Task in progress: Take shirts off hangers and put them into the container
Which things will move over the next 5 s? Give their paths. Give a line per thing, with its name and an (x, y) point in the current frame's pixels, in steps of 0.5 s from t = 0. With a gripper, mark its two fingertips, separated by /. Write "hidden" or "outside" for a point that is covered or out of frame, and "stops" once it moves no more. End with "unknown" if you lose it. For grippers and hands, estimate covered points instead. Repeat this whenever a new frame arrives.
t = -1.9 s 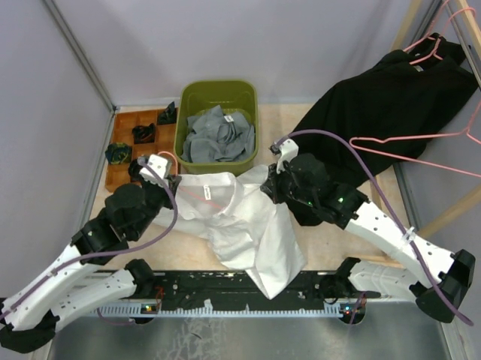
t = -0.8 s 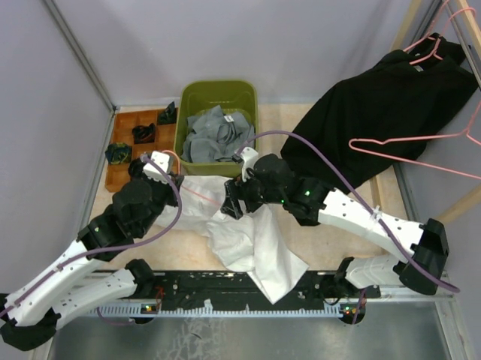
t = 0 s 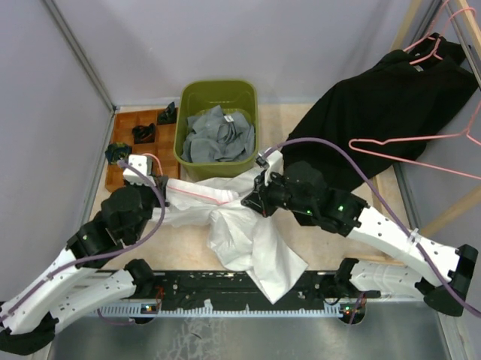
pink wire hanger: (170, 196) (167, 196) (168, 196) (169, 196) (175, 196) (186, 200) (198, 204) (211, 204) (224, 196) (234, 192) (257, 165)
robot's left gripper: (165, 176)/(165, 176) (162, 175)/(162, 175) (162, 176)/(162, 176) (163, 174)/(163, 174) (170, 173)/(170, 173) (194, 178)/(194, 178) (200, 180)/(200, 180) (204, 182)/(208, 184) (165, 170)/(186, 186) (163, 175)/(188, 179) (161, 182)/(184, 185)
robot's right gripper: (243, 200)/(243, 200) (241, 209)/(242, 208) (240, 222)/(241, 221) (239, 230)/(246, 220) (240, 218)/(255, 198) (225, 216)/(237, 197) (213, 222)/(225, 209) (214, 209)/(214, 209) (233, 194)/(234, 193) (241, 195)/(241, 194) (263, 174)/(264, 173)

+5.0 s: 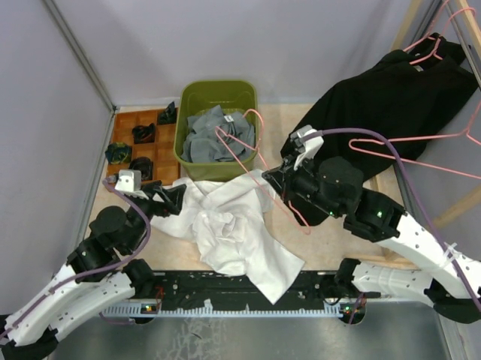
pink wire hanger: (259, 164) (253, 152) (258, 143) (266, 140) (268, 139) (268, 138) (265, 137) (263, 137) (253, 132) (242, 126) (241, 122)
robot's left gripper: (162, 181)/(185, 185) (209, 180)/(227, 202) (228, 179)/(241, 205) (244, 184)/(260, 206) (246, 184)/(254, 191) (249, 187)/(249, 187) (246, 185)/(248, 187) (246, 182)/(252, 187) (239, 181)/(239, 181) (213, 176)/(213, 176) (202, 172)/(202, 172)
robot's right gripper: (263, 173)/(264, 172) (252, 158)/(253, 158) (254, 146)/(255, 146) (262, 140)/(263, 141) (263, 140)/(264, 140) (262, 138)/(263, 138) (258, 136)/(259, 137) (257, 137)/(258, 138) (245, 143)/(261, 145) (247, 170)/(271, 153) (248, 240)/(256, 209)

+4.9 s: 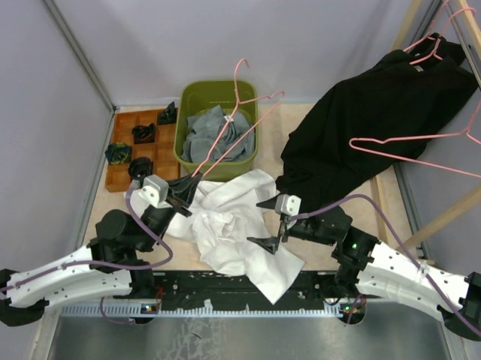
pink wire hanger: (238, 120) (262, 133) (286, 140) (308, 134) (338, 131) (374, 115) (405, 105) (431, 107) (442, 113) (442, 118) (442, 119)
robot's left gripper: (202, 173)/(202, 173) (208, 174)/(208, 174) (222, 178)/(222, 178) (245, 156)/(245, 156) (265, 147)/(265, 147) (290, 124)/(290, 124) (316, 108)/(316, 108) (343, 107)/(343, 107) (355, 120)/(355, 120) (340, 106)/(345, 132) (274, 120)/(289, 148)
robot's right gripper: (247, 236)/(256, 204) (249, 250)/(253, 218) (247, 255)/(248, 223) (246, 257)/(246, 224) (248, 257)/(248, 224) (249, 259)/(248, 226) (249, 260)/(249, 227) (249, 260)/(249, 228) (250, 260)/(249, 228) (250, 259)/(251, 227) (247, 244)/(256, 218)

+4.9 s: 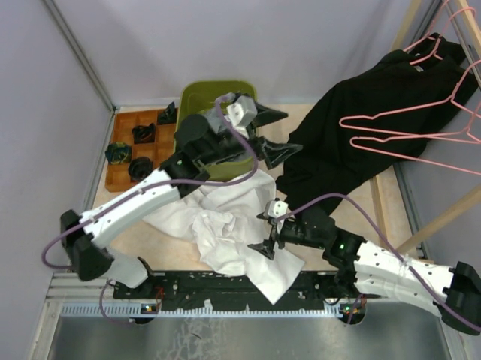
white shirt: (225, 227) (225, 227) (226, 228) (228, 230) (231, 229) (234, 231) (236, 233) (236, 233) (237, 233) (222, 173) (211, 141)
robot's left gripper: (288, 114)/(301, 144) (195, 153)/(221, 162) (156, 177)/(180, 171) (137, 185)/(159, 174) (131, 194)/(154, 184) stops
robot's right gripper: (248, 244)/(256, 217) (229, 227)/(244, 203) (208, 218)/(229, 201) (206, 227)/(226, 211) (227, 223)/(228, 222) (226, 193)/(227, 192) (224, 233)/(245, 218) (229, 236)/(250, 221) (237, 223)/(238, 222) (229, 159)/(231, 158) (210, 119)/(212, 117)

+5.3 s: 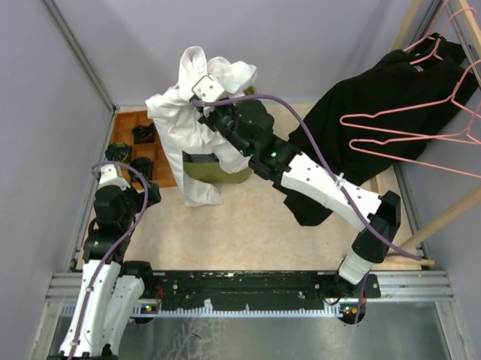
white shirt: (203, 120) (203, 137) (204, 151) (207, 151) (207, 149) (206, 149) stops
robot's left gripper: (132, 194)/(156, 185) (134, 194)/(158, 185) (136, 193)/(159, 185) (136, 193)/(160, 185) (136, 193)/(160, 185) (136, 193)/(160, 185) (136, 193)/(160, 185) (135, 193)/(159, 184) (135, 193)/(158, 184) (137, 194)/(160, 184) (166, 211)/(181, 199)
robot's right gripper: (197, 97)/(198, 95) (207, 110)/(209, 108) (220, 146)/(223, 144) (219, 131)/(241, 115) (234, 158)/(256, 150) (225, 162)/(243, 155) (225, 153)/(226, 152) (217, 156)/(218, 155) (209, 144)/(224, 136) (199, 179)/(214, 162) (214, 168)/(233, 149)

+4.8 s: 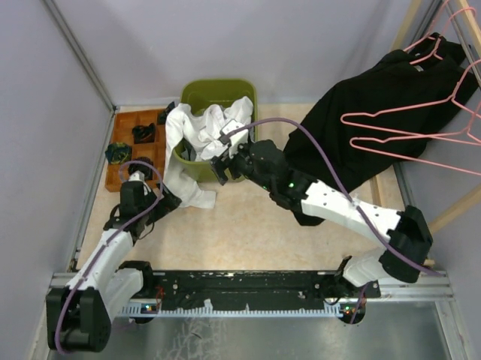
white shirt: (203, 146) (204, 146) (201, 138) (202, 131) (211, 132) (214, 131) (215, 131) (216, 132) (219, 132) (223, 140) (226, 154)
green plastic bin: (216, 130) (216, 130) (216, 130) (216, 130) (216, 130) (216, 130) (216, 130) (216, 130) (216, 130) (218, 137) (222, 151)
robot's left gripper: (161, 212)/(180, 200) (173, 201)/(178, 197) (162, 166)/(162, 166) (165, 111)/(165, 111) (217, 122)/(217, 122) (199, 130)/(215, 129) (159, 114)/(179, 108) (180, 122)/(181, 121) (202, 128)/(202, 128) (209, 153)/(213, 153) (204, 169)/(214, 170)
robot's right gripper: (208, 164)/(227, 146) (222, 172)/(242, 153) (227, 177)/(249, 160) (229, 173)/(252, 158) (232, 170)/(255, 157) (231, 175)/(255, 162) (232, 175)/(255, 162) (233, 179)/(255, 166) (233, 180)/(256, 166) (235, 176)/(258, 164) (232, 158)/(241, 154)

